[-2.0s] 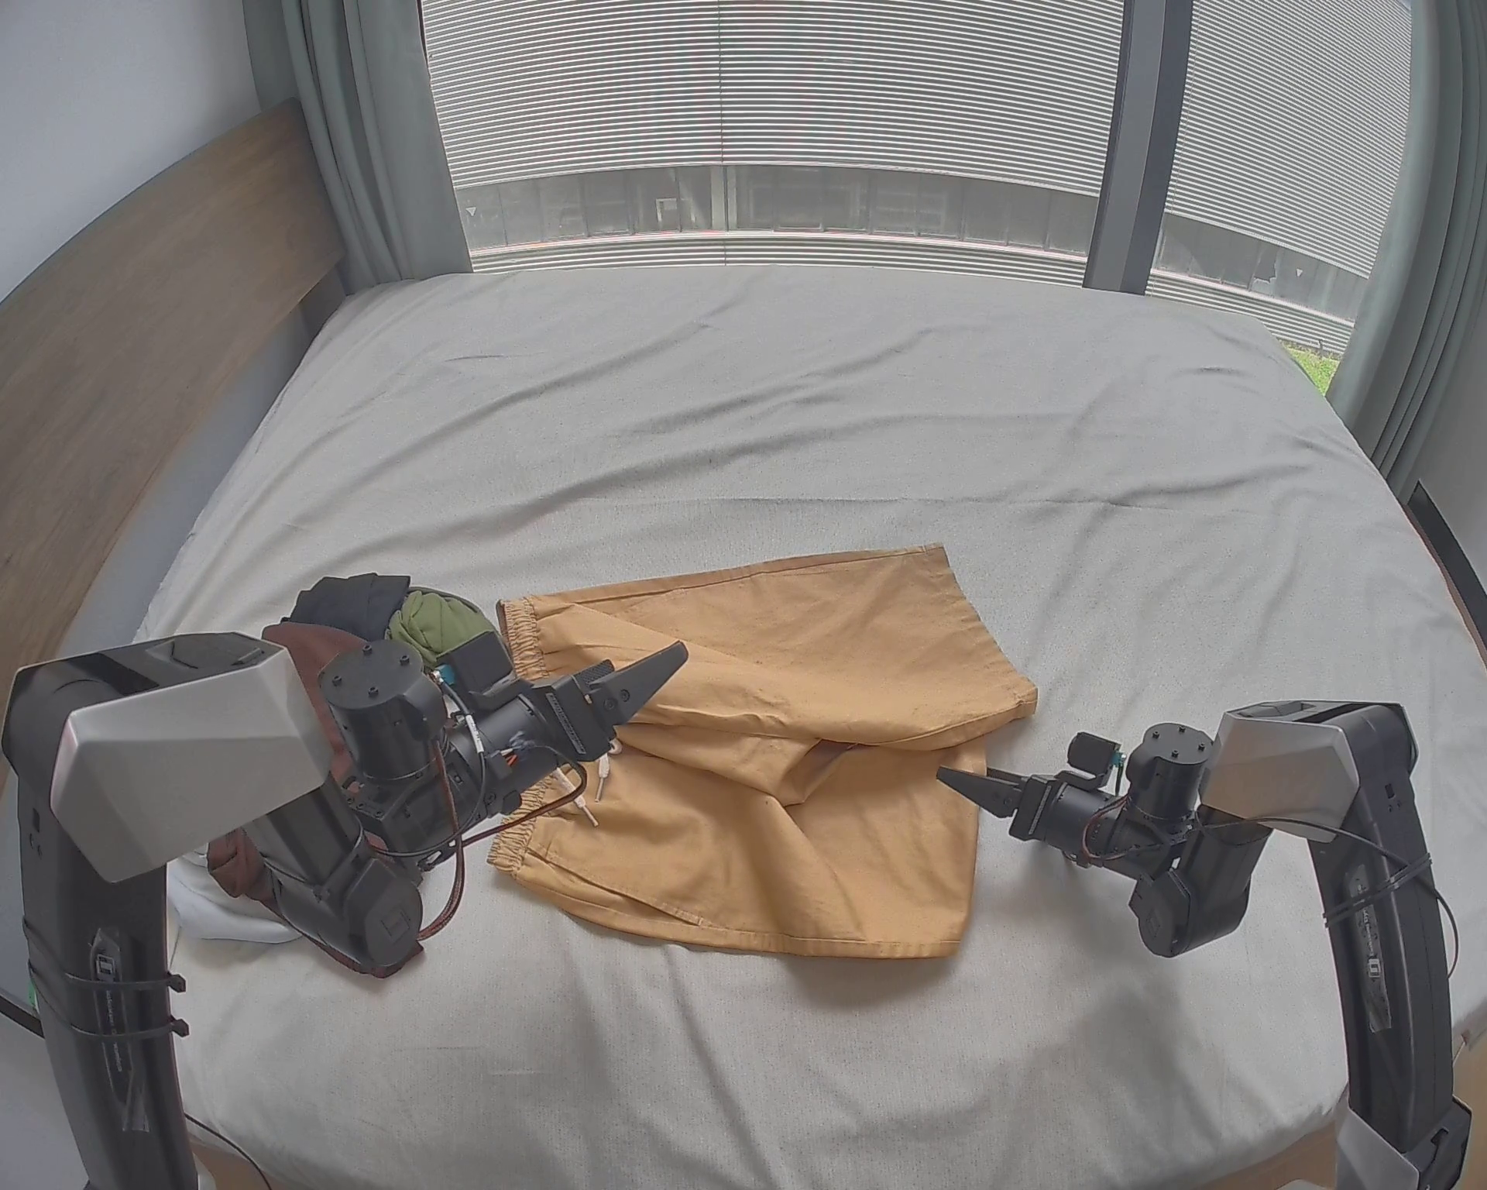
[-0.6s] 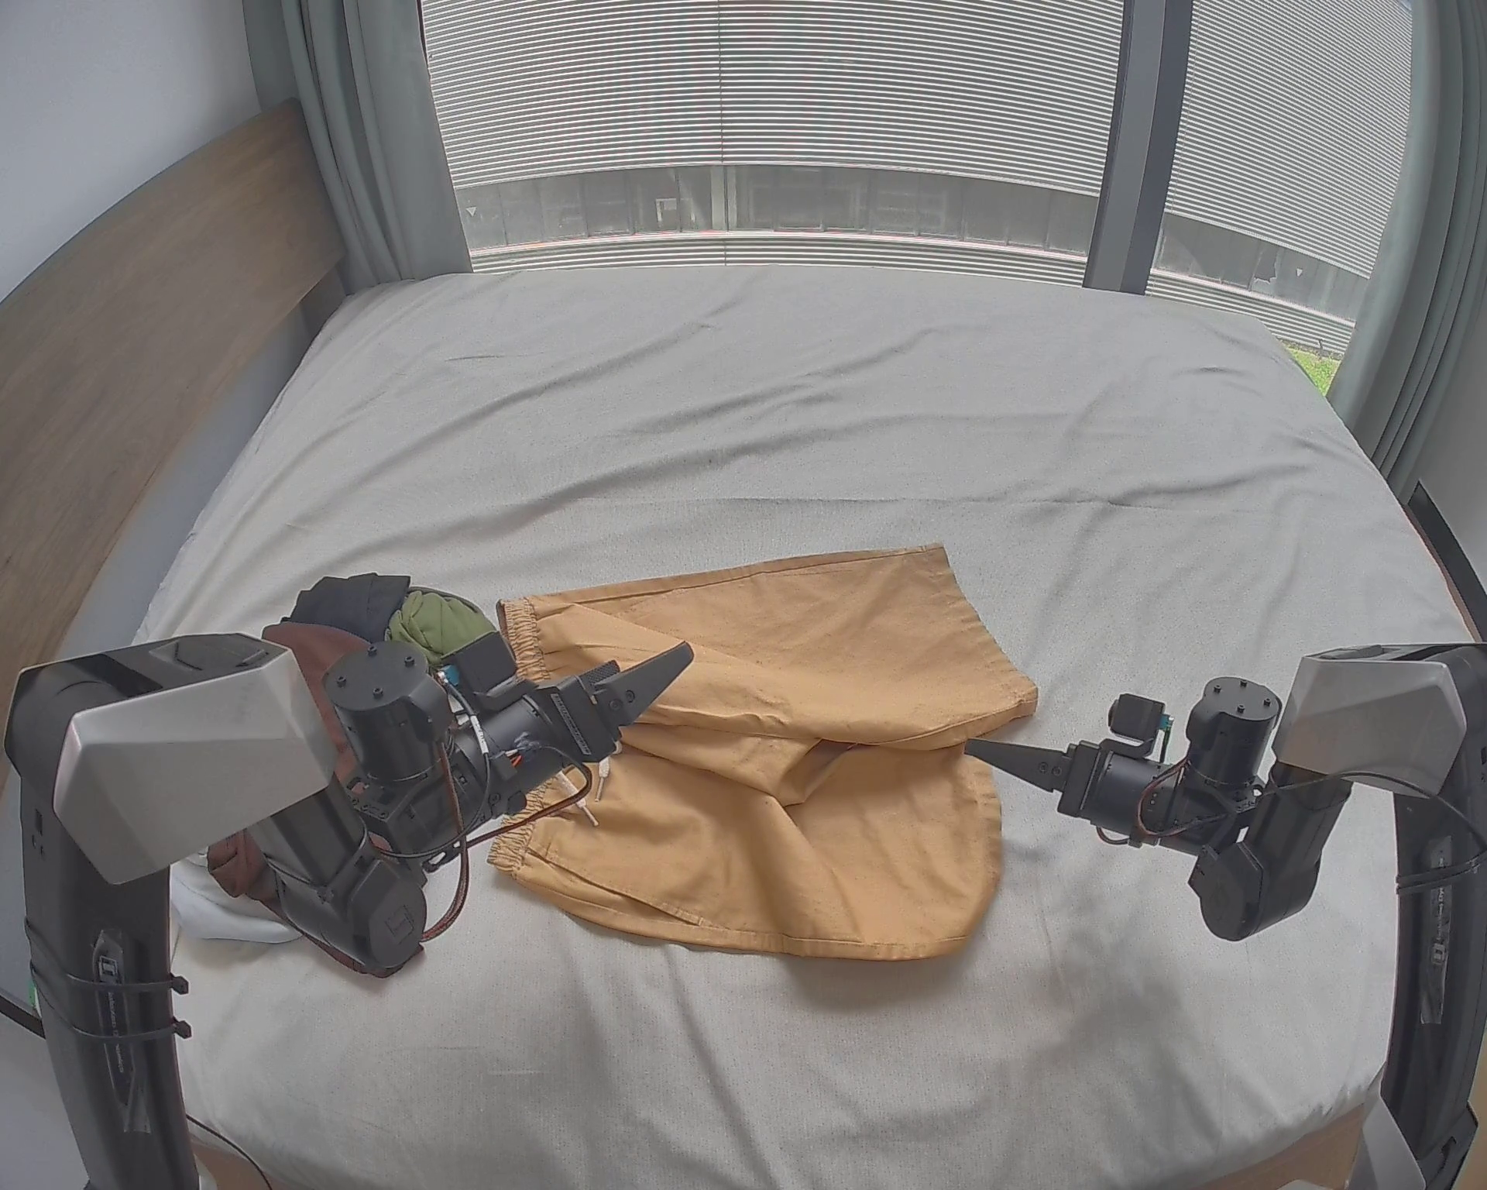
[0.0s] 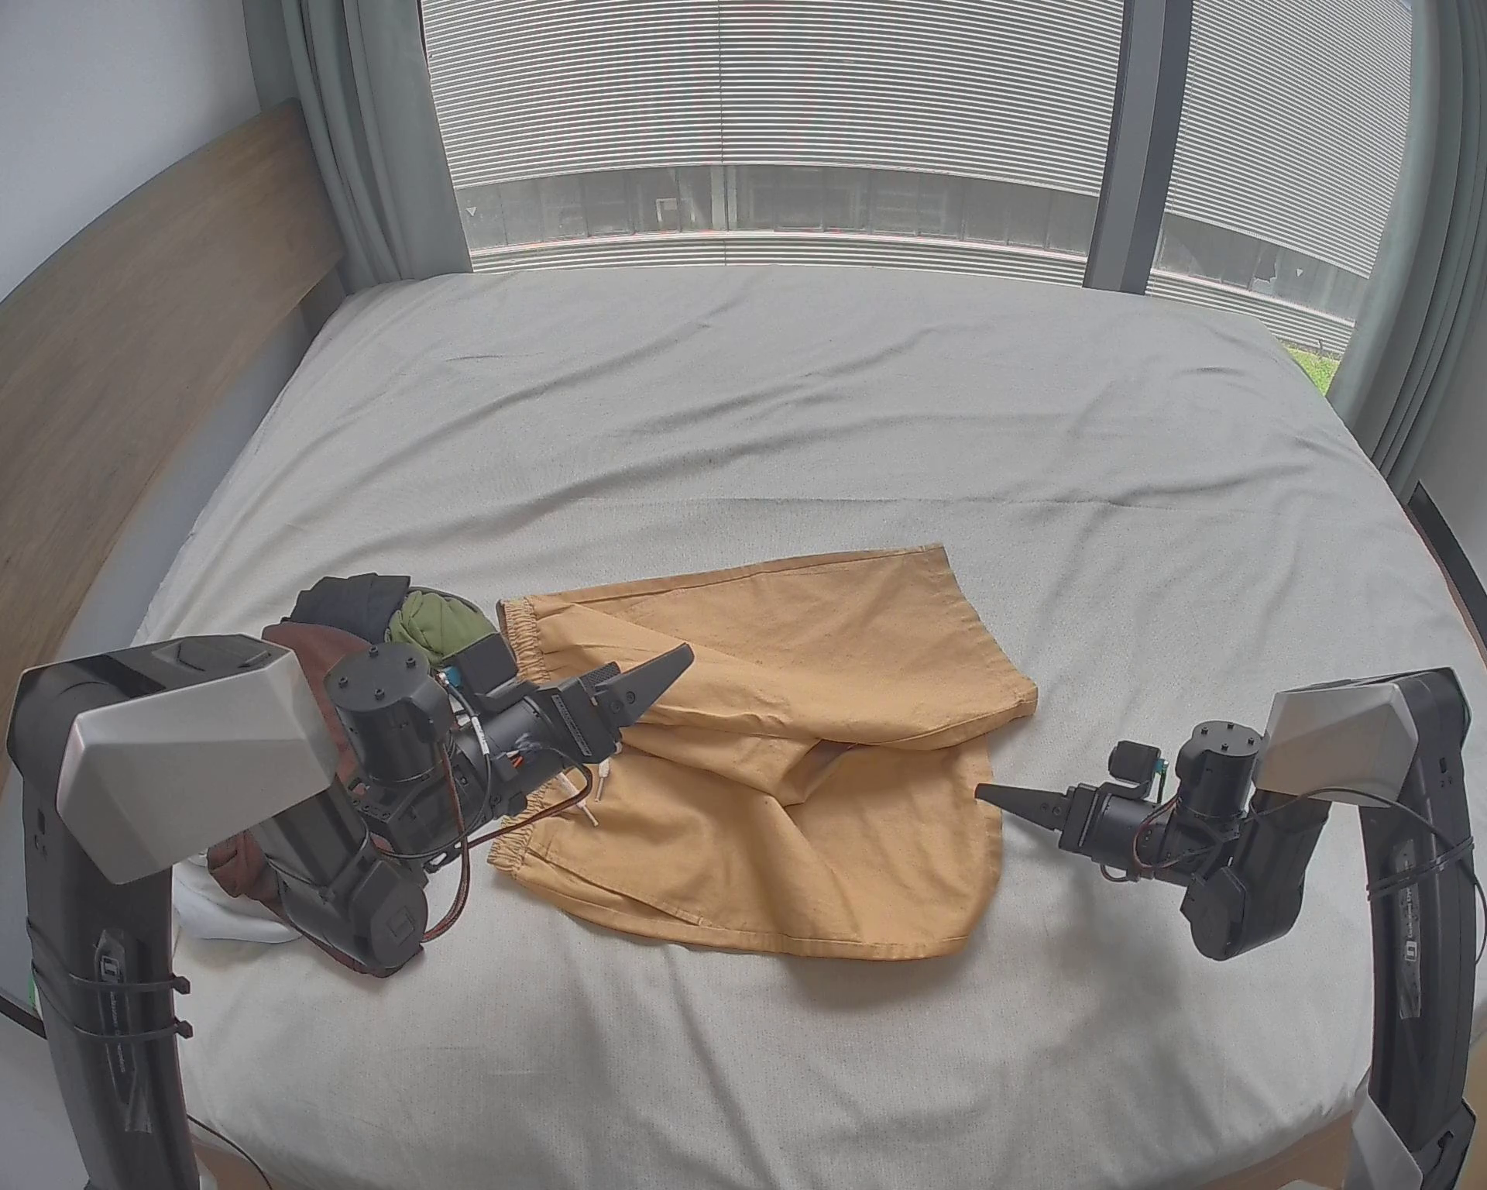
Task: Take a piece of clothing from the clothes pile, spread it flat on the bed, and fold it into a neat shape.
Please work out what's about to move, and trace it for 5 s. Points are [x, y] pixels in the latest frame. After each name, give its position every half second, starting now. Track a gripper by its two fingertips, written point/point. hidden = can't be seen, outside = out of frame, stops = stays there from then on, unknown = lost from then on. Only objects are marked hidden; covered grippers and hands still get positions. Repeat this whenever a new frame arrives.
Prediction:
robot's left gripper: [613, 665]/[684, 652] [613, 664]/[683, 650] [613, 663]/[683, 650] [615, 671]/[685, 658] [615, 671]/[685, 658] [615, 671]/[685, 658] [616, 672]/[687, 660] [614, 674]/[685, 661] [576, 712]/[645, 696] [531, 787]/[601, 774] [493, 819]/[559, 798]
robot's right gripper: [981, 786]/[1013, 797] [933, 862]/[971, 861] [957, 872]/[991, 868] [1022, 809]/[1050, 810] [964, 814]/[1001, 816] [940, 801]/[974, 805] [969, 820]/[971, 820] [1013, 843]/[1015, 844] [1029, 841]/[1034, 842] [1038, 839]/[1083, 840] [1076, 798]/[1119, 803]

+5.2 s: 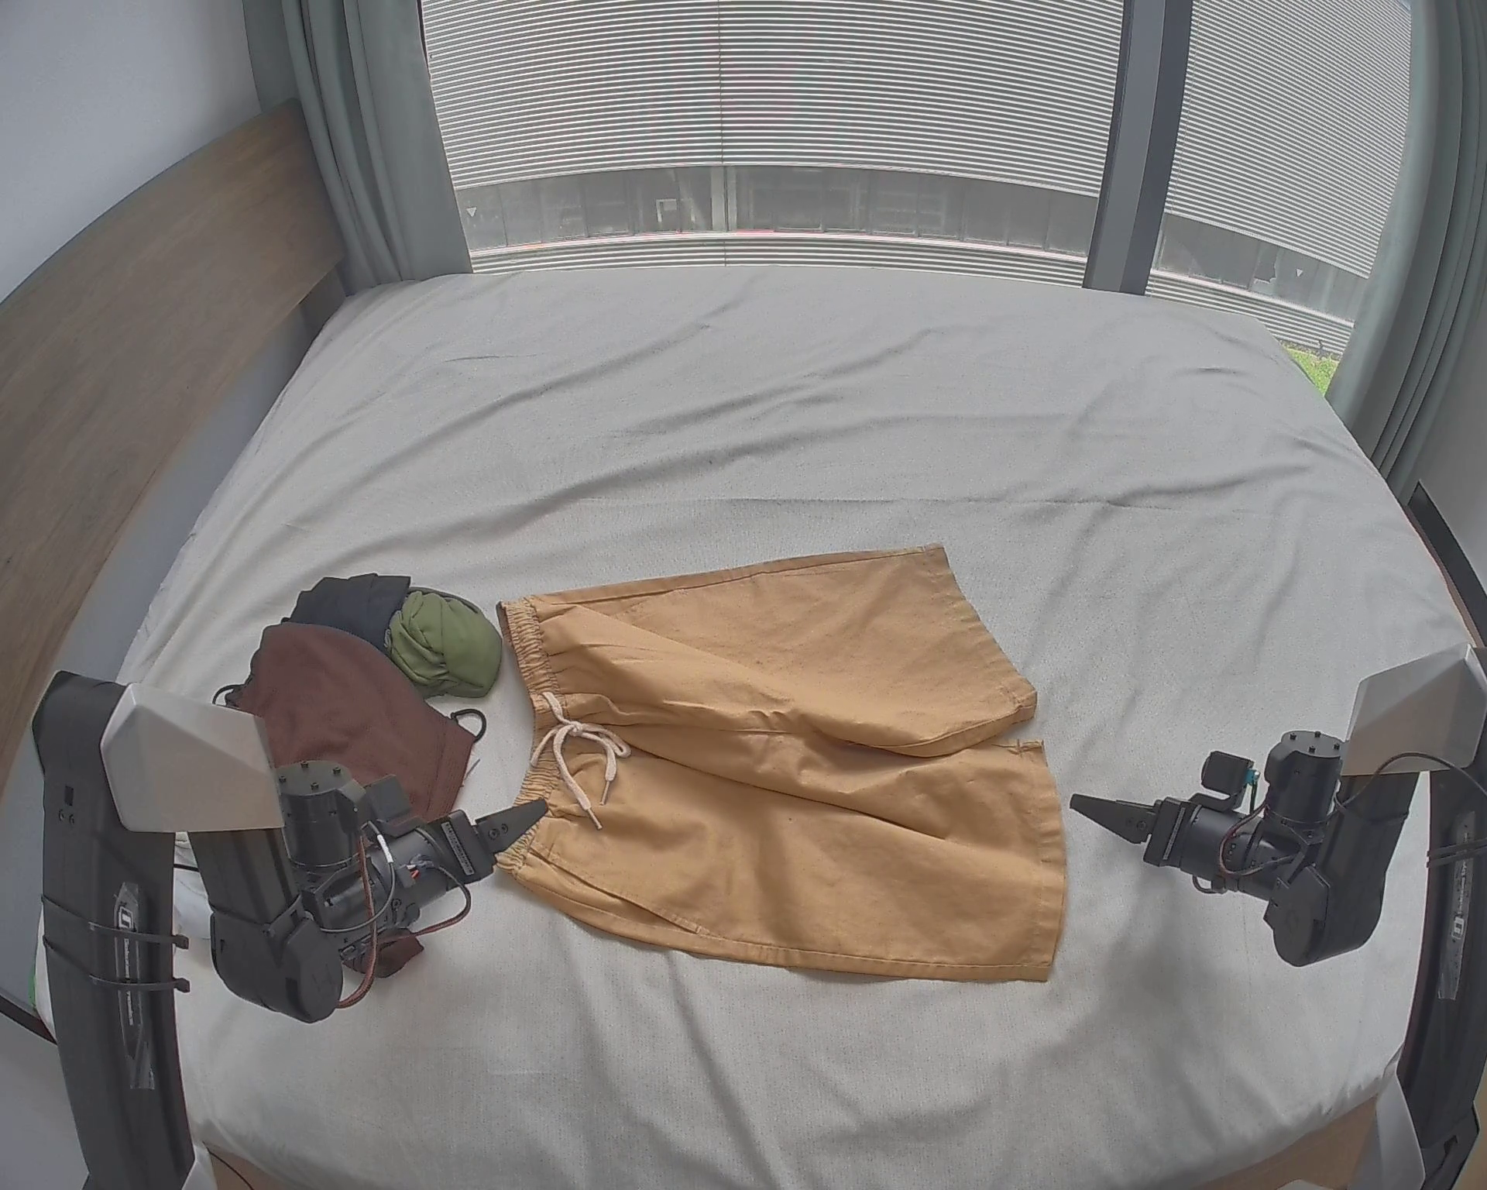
tan drawstring shorts: [795, 765] [795, 765] [795, 765] [795, 765] [795, 765] [794, 768] [794, 784] [793, 800] [792, 816] [795, 829] [800, 841]
robot's left gripper: [477, 826]/[541, 803] [484, 860]/[549, 837] [516, 851]/[521, 850] [519, 852]/[523, 851] [520, 851]/[524, 850] [523, 852]/[527, 851] [517, 877]/[522, 875] [499, 942]/[504, 941] [495, 958]/[501, 957] [495, 995]/[501, 995] [509, 1028]/[514, 1028]
robot's right gripper: [1077, 796]/[1120, 801] [1077, 796]/[1120, 801] [1076, 808]/[1119, 812] [1053, 894]/[1094, 888] [1007, 961]/[1053, 945] [1017, 966]/[1028, 962] [1029, 968]/[1032, 967] [1046, 1004]/[1048, 1003] [1055, 1012]/[1058, 1010] [1065, 1030]/[1068, 1028] [1088, 1025]/[1091, 1023]

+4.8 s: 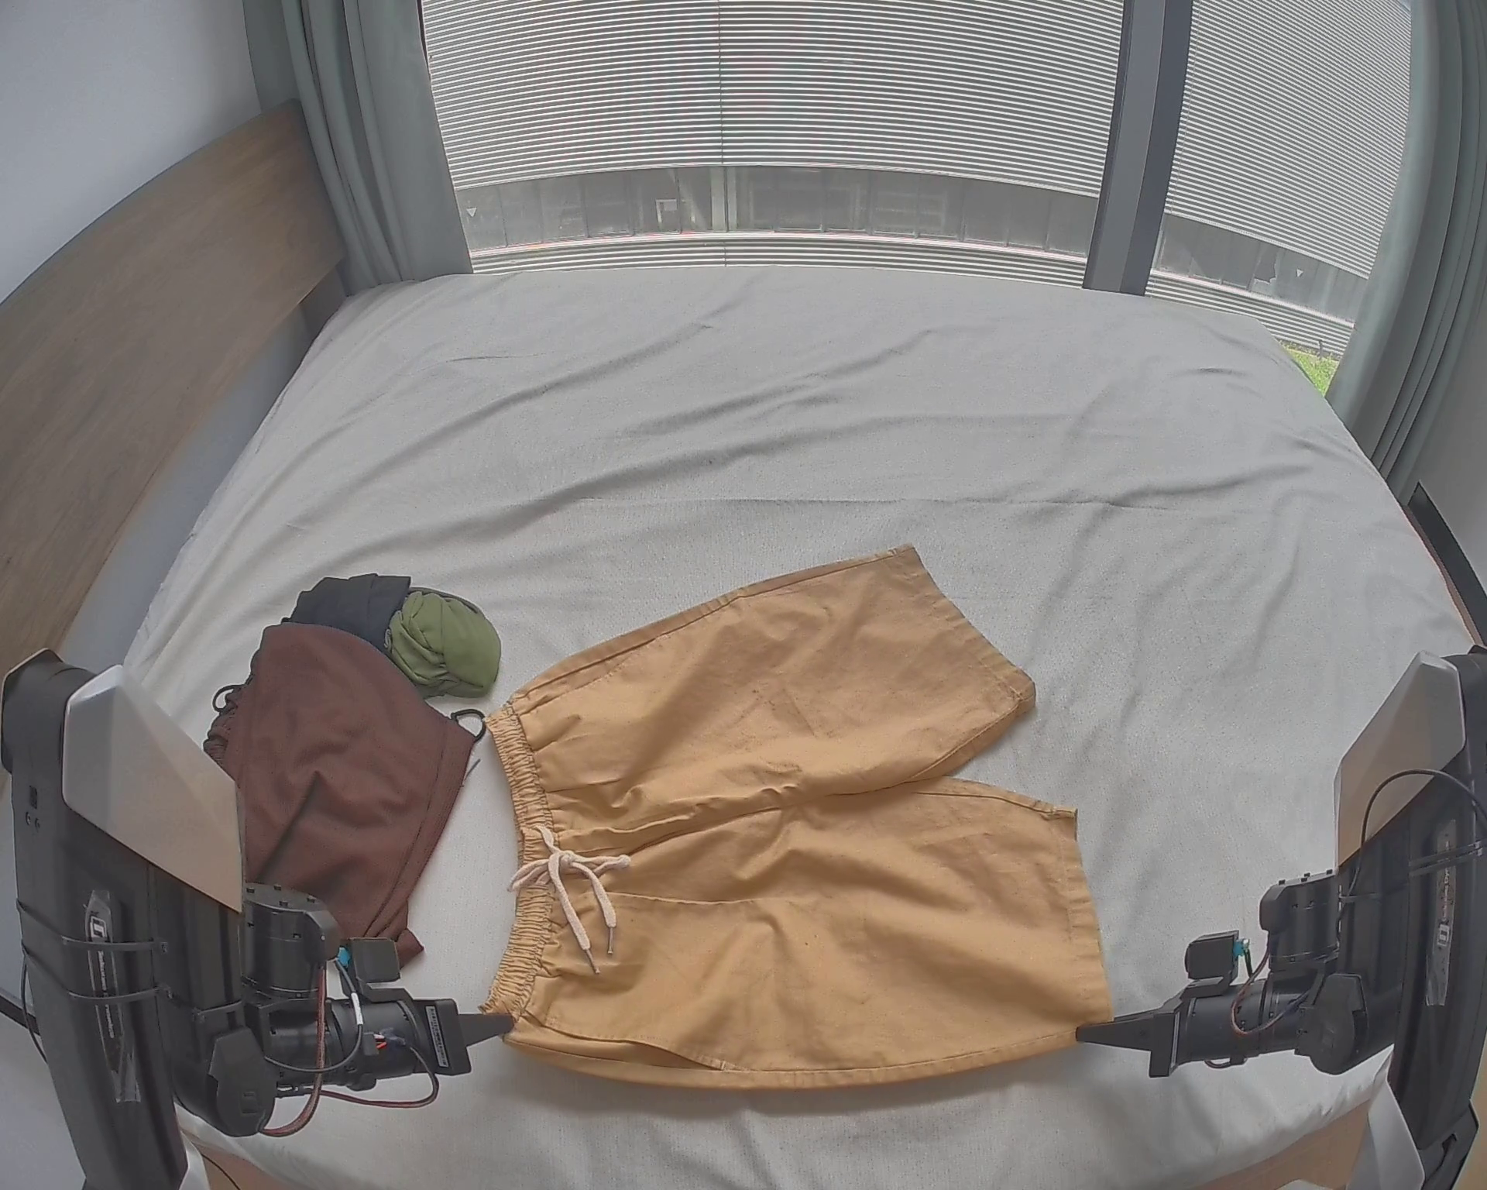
tan drawstring shorts: [799, 839] [802, 844] [801, 840] [799, 816] [798, 765] [803, 743] [806, 720] [806, 709] [806, 701] [803, 696] [796, 692]
robot's left gripper: [502, 1021]/[508, 1021] [512, 1031]/[517, 1032] [513, 1029]/[519, 1030] [528, 962]/[534, 962] [521, 873]/[526, 872] [522, 819]/[526, 818] [512, 790]/[517, 788] [506, 764]/[511, 761] [503, 752]/[507, 749] [498, 733]/[503, 729] [499, 726]/[503, 722]
robot's right gripper: [1080, 1029]/[1083, 1027] [1088, 1026]/[1091, 1025] [1087, 1020]/[1090, 1018] [1105, 908]/[1107, 906] [1104, 766]/[1107, 766] [1105, 704]/[1108, 704] [1095, 621]/[1097, 621] [1072, 564]/[1075, 564] [1047, 528]/[1050, 529] [1028, 509]/[1031, 510] [1003, 514]/[1006, 514]

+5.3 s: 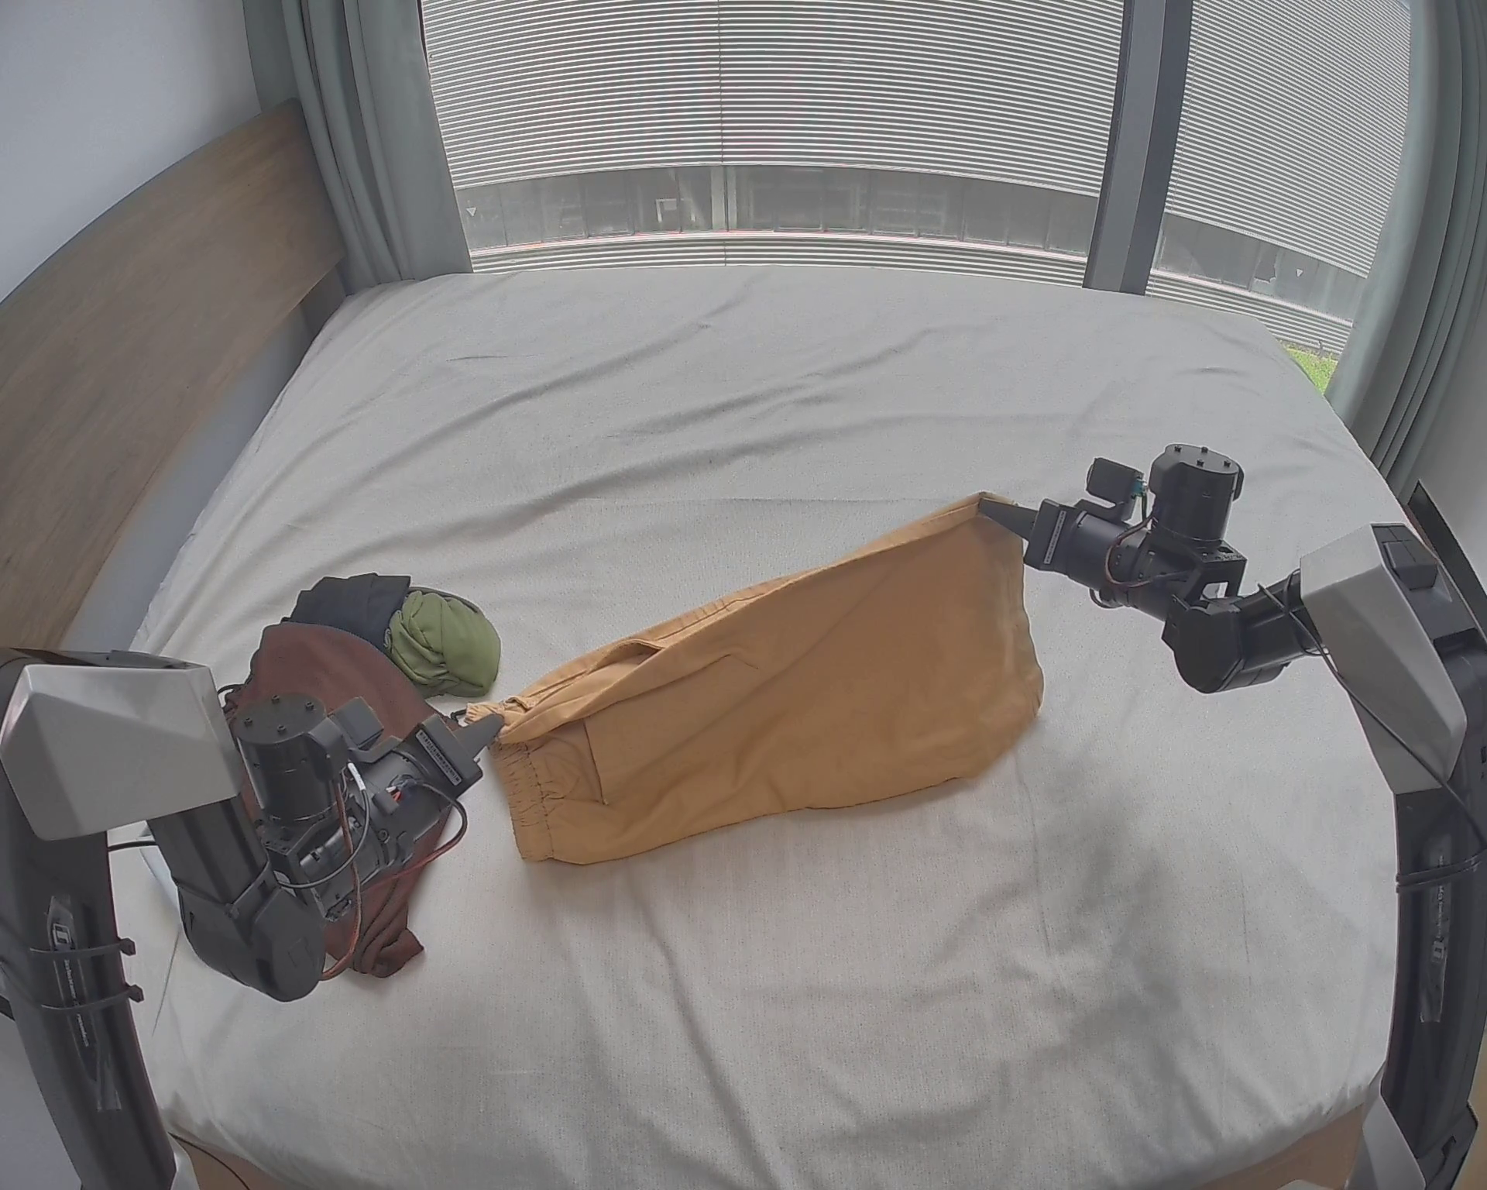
robot's left gripper: [491, 723]/[495, 719] [485, 728]/[491, 722] [444, 736]/[499, 683] [458, 733]/[516, 681] [479, 746]/[551, 712] stops
robot's right gripper: [988, 502]/[991, 502] [968, 500]/[979, 503] [941, 482]/[1000, 494] [965, 567]/[1026, 580] [980, 656]/[1039, 664] [963, 724]/[1023, 732] [949, 755]/[1009, 762] [905, 771]/[968, 778] [871, 761]/[934, 774] [856, 727]/[913, 751] [862, 721]/[915, 745]

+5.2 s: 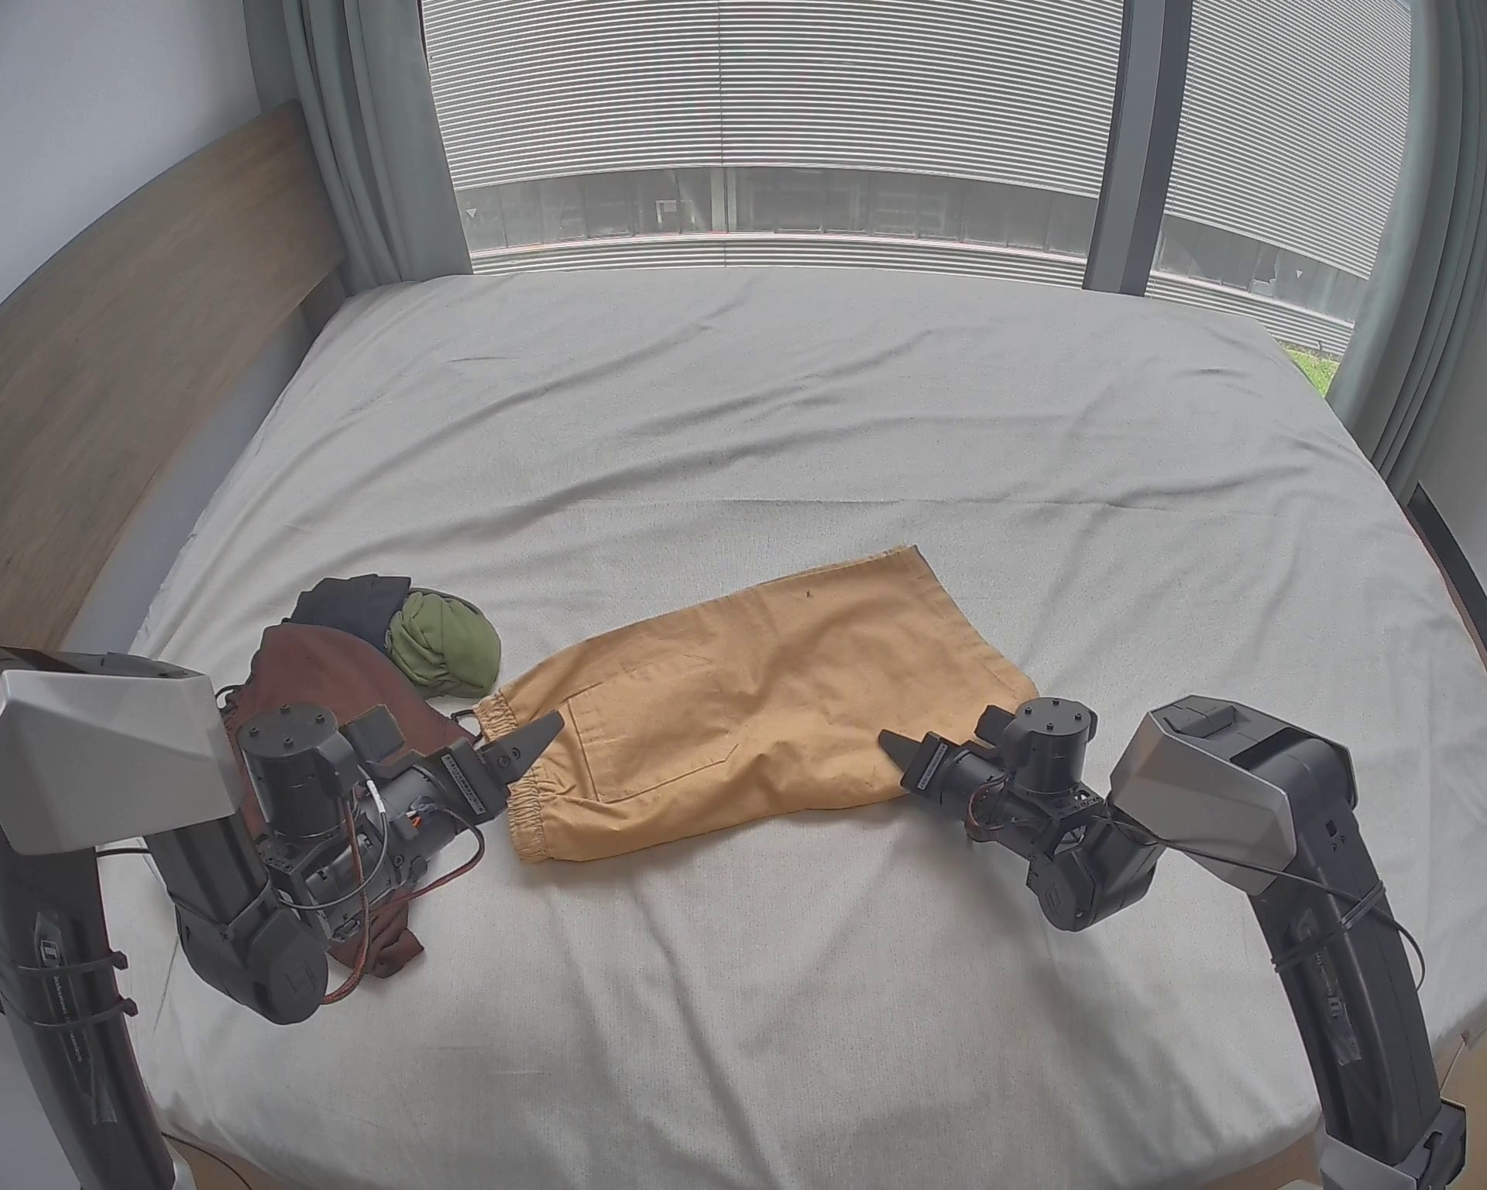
tan drawstring shorts: [776, 707] [783, 718] [811, 762] [842, 804] [860, 828] [867, 841] stops
robot's left gripper: [483, 751]/[556, 718] [479, 748]/[551, 714] [477, 745]/[549, 710] [475, 739]/[547, 705] [475, 738]/[547, 703] [476, 740]/[549, 705] [497, 787]/[571, 757] [527, 860]/[601, 832] [573, 894]/[642, 856] [589, 920]/[660, 885] [607, 904]/[676, 869]
robot's right gripper: [884, 738]/[898, 744] [897, 756]/[903, 758] [929, 819]/[935, 821] [976, 863]/[982, 863] [1005, 919]/[1012, 919] [970, 938]/[1046, 940] [930, 1012]/[1003, 996] [889, 913]/[958, 894] [895, 901]/[963, 884] stops

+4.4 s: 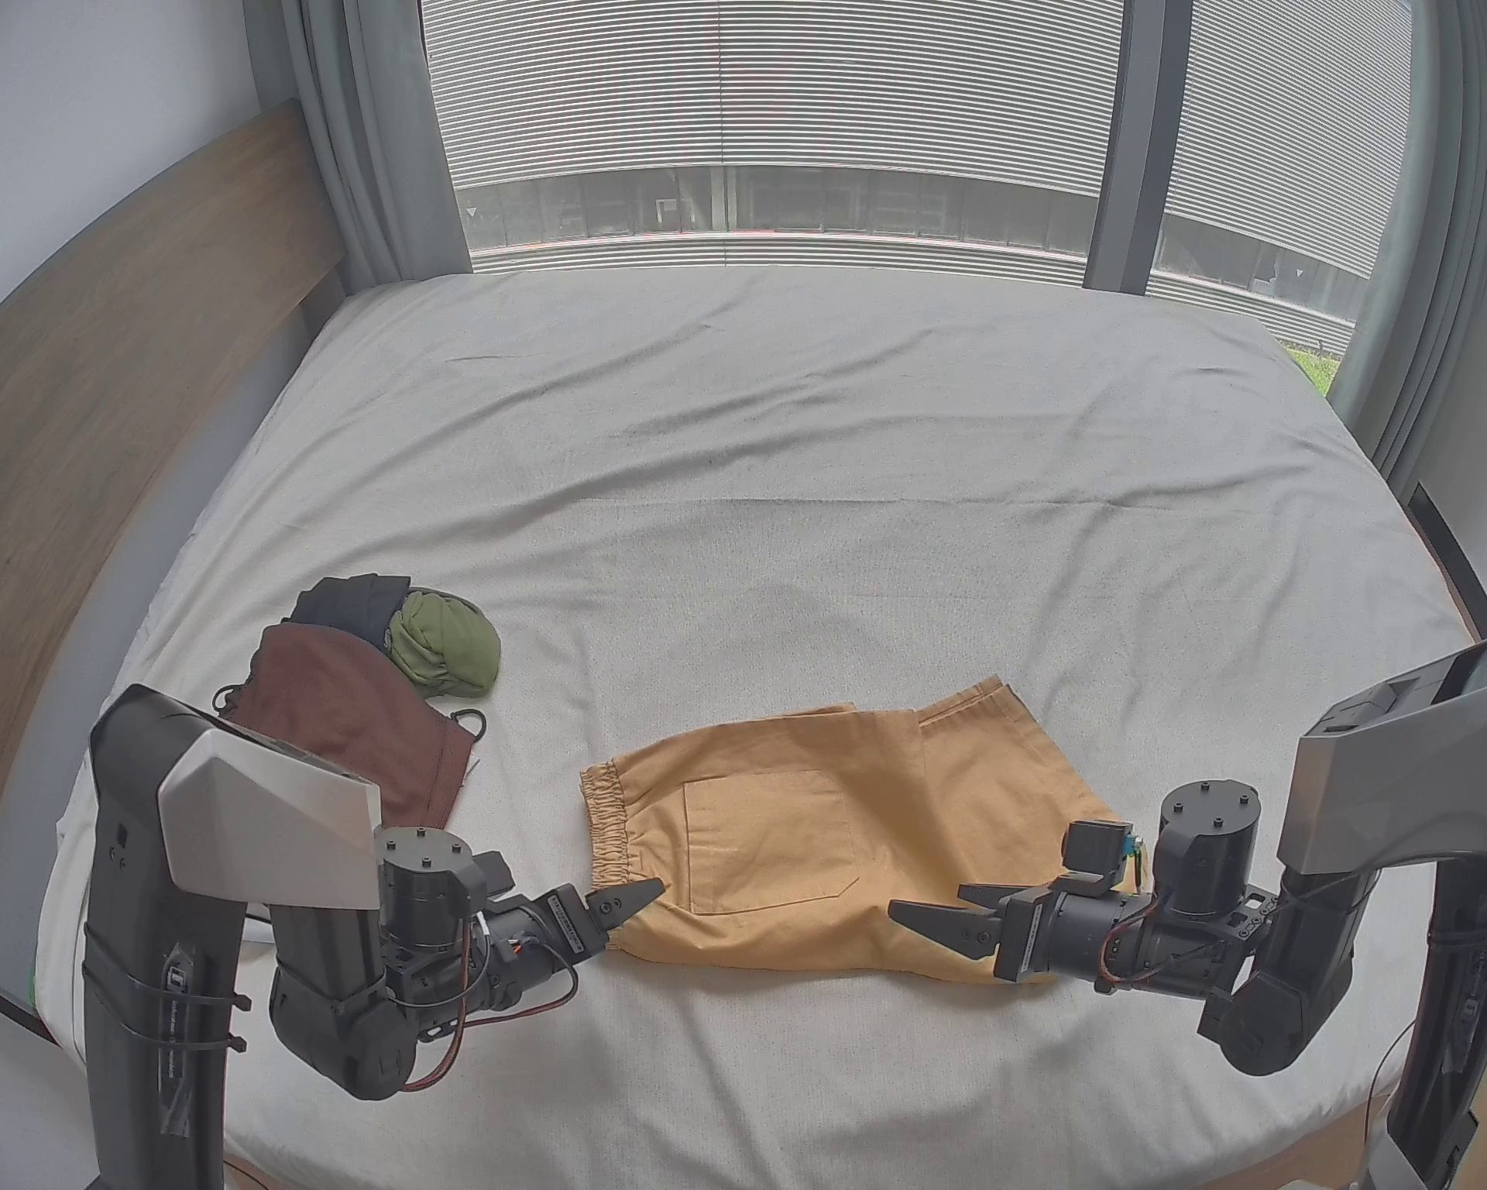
tan drawstring shorts: [869, 844] [869, 844] [869, 844] [858, 845] [844, 846] [830, 848] [799, 856] [807, 860] [833, 858] [861, 852] [884, 849]
robot's left gripper: [586, 918]/[657, 883] [600, 915]/[670, 879] [628, 880]/[690, 836] [633, 867]/[693, 821] [634, 843]/[643, 835] [583, 852]/[591, 844] [532, 866]/[541, 858] [582, 852]/[592, 844] [657, 824]/[668, 817] [715, 801]/[726, 795] [795, 793]/[807, 788]
robot's right gripper: [895, 901]/[963, 884] [892, 899]/[960, 882] [895, 888]/[964, 870] [895, 887]/[963, 868] [896, 887]/[964, 869] [897, 887]/[965, 869] [896, 888]/[964, 870] [900, 879]/[968, 862] [947, 818]/[1010, 810] [971, 791]/[1031, 786] [1003, 759]/[1058, 759]

